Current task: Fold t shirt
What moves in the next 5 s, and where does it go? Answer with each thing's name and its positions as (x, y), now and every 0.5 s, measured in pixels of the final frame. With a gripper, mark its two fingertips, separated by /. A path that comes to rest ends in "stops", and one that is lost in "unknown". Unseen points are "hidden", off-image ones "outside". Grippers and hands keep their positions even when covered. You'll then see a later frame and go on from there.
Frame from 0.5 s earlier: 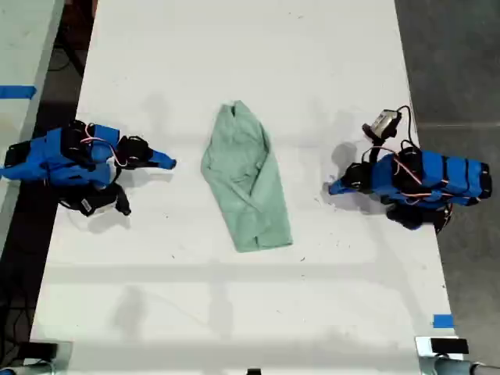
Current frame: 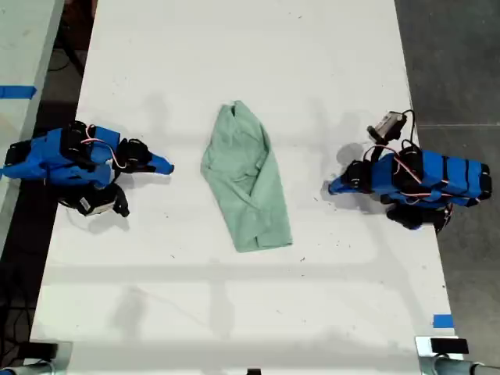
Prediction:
green t-shirt: (247, 180) (247, 180) (247, 180) (247, 180) (244, 187) (241, 196) (242, 183) (243, 176) stops
robot's left gripper: (170, 171)/(170, 171) (181, 188)/(182, 188) (225, 237)/(225, 237) (239, 247)/(251, 250) (237, 246)/(237, 247) (217, 274)/(217, 275) (224, 219)/(225, 219) (234, 138)/(236, 138) (199, 80)/(201, 79) (139, 125)/(139, 125) (165, 197)/(165, 197)
robot's right gripper: (331, 188)/(331, 188) (318, 197)/(318, 197) (285, 224)/(286, 224) (283, 229)/(294, 228) (284, 232)/(293, 231) (258, 270)/(260, 269) (240, 212)/(242, 212) (259, 133)/(262, 133) (310, 94)/(319, 101) (336, 161)/(337, 162) (338, 200)/(340, 200)

